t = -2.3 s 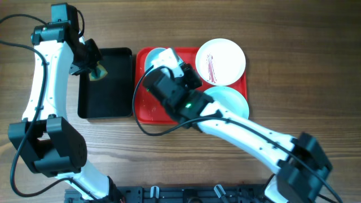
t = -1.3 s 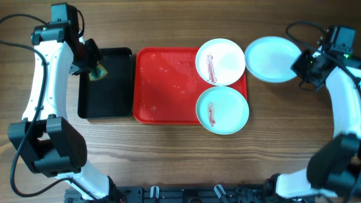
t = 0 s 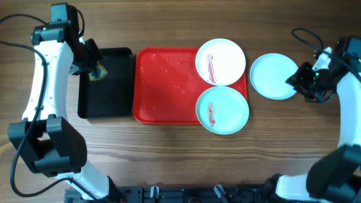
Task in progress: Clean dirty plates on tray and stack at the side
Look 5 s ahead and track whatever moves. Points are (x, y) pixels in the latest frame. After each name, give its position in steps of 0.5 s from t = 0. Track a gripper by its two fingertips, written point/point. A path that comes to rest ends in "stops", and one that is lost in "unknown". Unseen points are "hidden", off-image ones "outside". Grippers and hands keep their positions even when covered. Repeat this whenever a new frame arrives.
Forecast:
mint green plate: (222, 110) (222, 110) (222, 110) (222, 110) (222, 110) (223, 112) (213, 113) (196, 108) (184, 92) (175, 90) (167, 96)
robot's right gripper: (286, 82)/(293, 87) (259, 103)/(267, 107) (248, 111)/(255, 114) (244, 114)/(252, 117) (248, 114)/(249, 115) (247, 119)/(248, 119) (241, 120)/(241, 120) (219, 109)/(220, 109) (209, 99)/(210, 99) (193, 96)/(193, 96) (184, 98)/(195, 101)

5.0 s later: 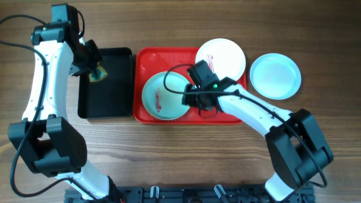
yellow-green sponge: (98, 73) (103, 71) (117, 68) (134, 77) (150, 90) (157, 96) (171, 95) (165, 101) (159, 107) (164, 99) (166, 82)
robot's left gripper: (94, 66)/(94, 66) (99, 64)/(99, 64) (115, 60)/(115, 60) (137, 68)/(137, 68) (149, 90)/(149, 90) (163, 92)/(163, 92) (170, 90)/(170, 90) (149, 95)/(149, 95) (148, 102)/(148, 102) (167, 99)/(167, 99) (163, 72)/(163, 72)
robot's right gripper: (184, 98)/(195, 101) (188, 84)/(198, 84) (190, 92)/(191, 92) (188, 92)/(189, 92) (188, 92)/(188, 92) (189, 92)/(189, 92) (188, 91)/(189, 91) (185, 93)/(185, 93) (186, 93)/(186, 93) (189, 90)/(190, 90) (189, 89)/(189, 89)

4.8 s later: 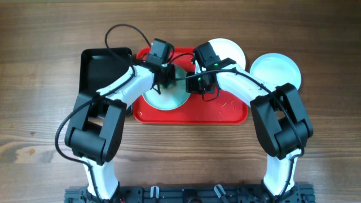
mint green plate: (166, 87) (161, 93) (162, 92) (163, 91) (163, 92) (161, 92) (162, 96) (162, 94) (160, 92) (164, 98) (166, 97)
yellow-green sponge: (169, 80) (161, 86) (172, 86) (179, 88) (180, 90) (166, 82) (163, 97) (166, 103) (155, 91) (154, 103) (166, 110)
robot's left gripper: (166, 74)/(166, 74) (153, 81)/(154, 81) (171, 79)/(171, 79) (180, 83)/(180, 83) (184, 84)/(184, 84) (161, 77)/(161, 77) (149, 92)/(149, 92) (168, 98)/(168, 98) (151, 87)/(151, 87) (152, 97)/(152, 97) (164, 108)/(164, 108)

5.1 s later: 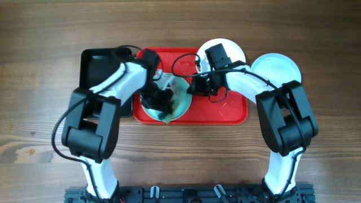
mint green plate: (166, 96) (166, 87) (161, 96) (164, 94) (163, 90) (163, 97) (162, 95) (161, 92) (162, 96) (163, 91) (166, 86)
yellow-green sponge: (169, 111) (177, 88) (153, 93) (163, 97) (168, 91) (157, 101) (166, 105) (162, 92) (157, 98) (157, 92) (133, 80)
robot's left gripper: (171, 111)/(171, 111) (173, 83)/(173, 83) (146, 89)/(146, 89) (174, 101)/(174, 101) (158, 80)/(158, 80) (151, 96)/(151, 96) (177, 100)/(177, 100) (163, 84)/(163, 84) (151, 94)/(151, 94) (150, 79)/(150, 79) (129, 76)/(129, 76)

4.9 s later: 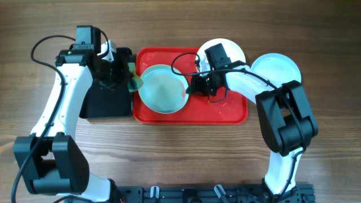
mint green plate: (163, 89) (179, 77) (189, 76) (193, 76) (195, 90) (192, 103) (190, 105) (190, 105) (187, 106) (186, 99) (190, 80)
robot's right gripper: (189, 92)/(189, 92) (207, 75)/(207, 75) (206, 72)/(206, 72) (196, 67)/(196, 67) (194, 66)/(194, 66) (189, 74)/(190, 73) (217, 84)/(231, 85) (210, 106)/(218, 108) (208, 108)/(215, 109) (210, 106)/(211, 106) (220, 77)/(220, 77)

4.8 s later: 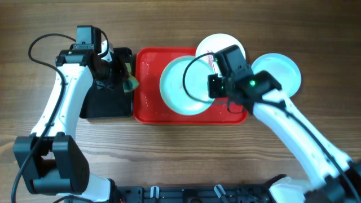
mint green plate: (188, 85) (192, 73) (197, 60) (193, 71) (187, 89) (218, 74) (274, 59) (274, 68) (275, 76) stops
white plate with red smear: (221, 57) (221, 57) (221, 57) (221, 57) (221, 57) (221, 57) (221, 57) (221, 57) (221, 57) (221, 57) (209, 69)
robot's right gripper: (216, 83)/(216, 83) (215, 65)/(215, 65) (215, 56)/(215, 56) (216, 58)/(216, 58) (210, 80)/(210, 80) (239, 67)/(239, 67) (299, 73)/(299, 73) (294, 82)/(301, 88) (258, 60)/(269, 66) (230, 68)/(237, 72) (232, 82)/(233, 82)

